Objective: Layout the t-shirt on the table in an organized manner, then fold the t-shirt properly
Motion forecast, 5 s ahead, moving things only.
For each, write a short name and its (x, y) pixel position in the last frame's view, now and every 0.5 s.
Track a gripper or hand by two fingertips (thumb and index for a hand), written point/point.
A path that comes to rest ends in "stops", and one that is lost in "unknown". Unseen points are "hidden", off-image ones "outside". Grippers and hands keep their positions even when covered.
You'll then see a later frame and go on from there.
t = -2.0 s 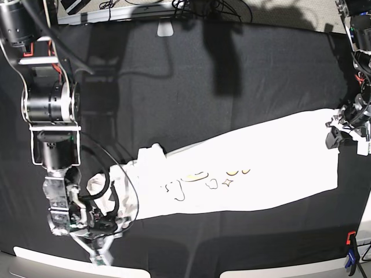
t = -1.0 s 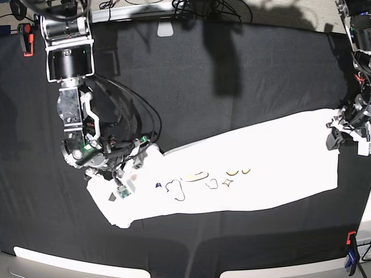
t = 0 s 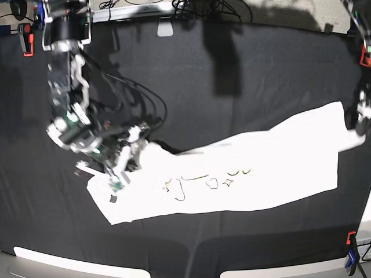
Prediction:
white printed t-shirt: (234, 169) (229, 165) (228, 164) (228, 164) (227, 163) (226, 156) (225, 155) (225, 155) (225, 155) (218, 143) (208, 127)
robot's left gripper: (358, 140)/(358, 140) (357, 106)/(357, 106) (350, 102)/(350, 102) (350, 102)/(349, 102) (349, 100)/(349, 100) (346, 84)/(346, 84) (350, 81)/(350, 81) (351, 83)/(351, 83) (352, 85)/(351, 85) (350, 81)/(349, 81) (345, 57)/(345, 57)
robot's right gripper: (130, 169)/(130, 169) (96, 122)/(95, 122) (109, 137)/(95, 137) (139, 140)/(125, 138) (119, 135)/(119, 135) (66, 85)/(66, 85) (90, 105)/(74, 108) (119, 117)/(104, 117) (128, 117)/(128, 117) (104, 95)/(104, 95) (72, 48)/(72, 48)

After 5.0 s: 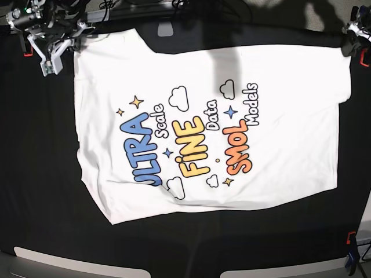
robot's left gripper: (345, 57)/(345, 57) (346, 50)/(339, 50) outside/(368, 62) outside/(370, 68) (354, 66)/(346, 66) (361, 67)/(354, 67) (341, 55)/(333, 54) (328, 48)/(328, 48) (328, 49)/(328, 49) stops
robot's right gripper: (72, 48)/(72, 48) (65, 54)/(65, 54) (69, 101)/(55, 103) (73, 92)/(60, 94) (74, 90)/(60, 92) (74, 90)/(60, 92) (74, 90)/(60, 92) (74, 90)/(60, 92) (74, 89)/(56, 92) (68, 96)/(51, 96) (74, 88)/(60, 86)

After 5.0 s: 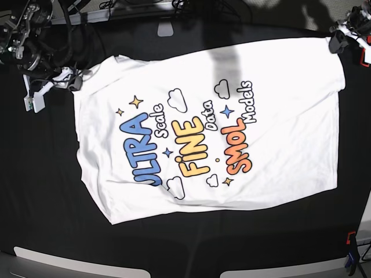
white printed t-shirt: (211, 128) (211, 128) (211, 129) (209, 142) (206, 154) stops
robot's left gripper: (329, 51)/(329, 51) (329, 51)/(329, 51) (331, 54)/(331, 54) (354, 89)/(354, 89) (344, 124)/(344, 124) (337, 131)/(337, 131) (338, 133)/(338, 133) (341, 126)/(332, 128) (357, 125)/(347, 123) (321, 110)/(314, 98) (333, 109)/(328, 98)
robot's right gripper: (74, 88)/(60, 86) (77, 94)/(67, 93) (77, 109)/(77, 109) (68, 136)/(67, 136) (78, 162)/(77, 162) (86, 169)/(86, 169) (91, 173)/(90, 173) (96, 170)/(85, 170) (82, 170)/(70, 172) (84, 137)/(70, 142) (77, 138)/(64, 143)

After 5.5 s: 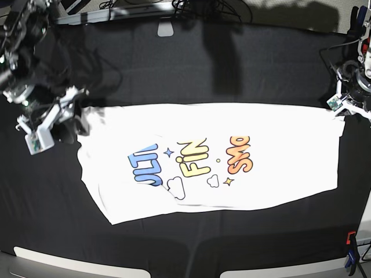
white printed t-shirt: (205, 156) (205, 156) (205, 156) (205, 156) (205, 156) (206, 150) (206, 130) (202, 107) (201, 99) (201, 98) (198, 97)
robot's left gripper: (335, 106)/(334, 104) (335, 106)/(334, 104) (335, 106)/(334, 104) (334, 105)/(334, 104) (328, 105)/(328, 104) (329, 105)/(328, 104) (342, 73)/(341, 72) (340, 52)/(339, 50) (352, 46)/(349, 34) (363, 60)/(356, 46) (366, 128)/(355, 125)
robot's right gripper: (82, 135)/(68, 141) (109, 100)/(97, 111) (97, 115)/(87, 124) (95, 104)/(87, 115) (85, 110)/(78, 121) (89, 122)/(89, 123) (56, 96)/(55, 97) (46, 63)/(46, 63) (49, 55)/(42, 63) (46, 76)/(37, 84) (58, 131)/(40, 138)

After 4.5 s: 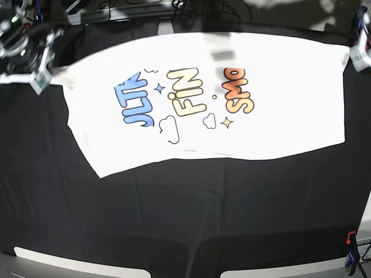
human hand: outside outside outside outside (13, 128)/(1, 137) (10, 131)/(0, 139) (5, 126)/(0, 134) outside outside outside outside
robot's left gripper: (363, 60)/(356, 46) (366, 128)/(355, 125) (349, 138)/(340, 139) (335, 137)/(326, 138) (353, 136)/(344, 137) (347, 139)/(339, 139) (336, 138)/(327, 139) (330, 135)/(330, 135) stops
robot's right gripper: (46, 76)/(37, 84) (58, 131)/(40, 138) (68, 132)/(51, 136) (65, 158)/(49, 159) (73, 160)/(58, 161) (74, 160)/(59, 161) (74, 158)/(59, 160) (74, 160)/(59, 161) (103, 173)/(88, 177) (94, 175)/(80, 177) (96, 163)/(82, 165)

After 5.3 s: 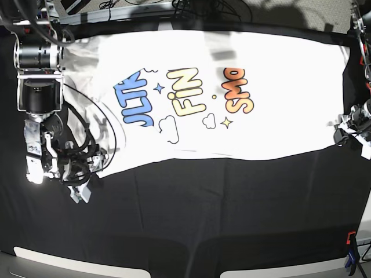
white printed t-shirt: (198, 97) (198, 97) (198, 97) (198, 97) (199, 95) (200, 93) (194, 85) (190, 80) stops
robot's left gripper: (330, 135)/(329, 135) (330, 135)/(329, 135) (330, 135)/(329, 135) (330, 135)/(329, 135) (331, 139)/(331, 139) (336, 147)/(336, 147) (356, 124)/(355, 124) (354, 99)/(354, 99) (357, 94)/(348, 94) (361, 110)/(353, 110) outside/(365, 122)
robot's right gripper: (102, 158)/(88, 159) (112, 156)/(98, 158) (114, 155)/(102, 158) (109, 156)/(108, 156) (96, 160)/(96, 160) (77, 144)/(77, 144) (64, 121)/(64, 121) (68, 92)/(68, 92) (70, 94)/(61, 96) (70, 135)/(61, 137) (72, 137)/(63, 140)

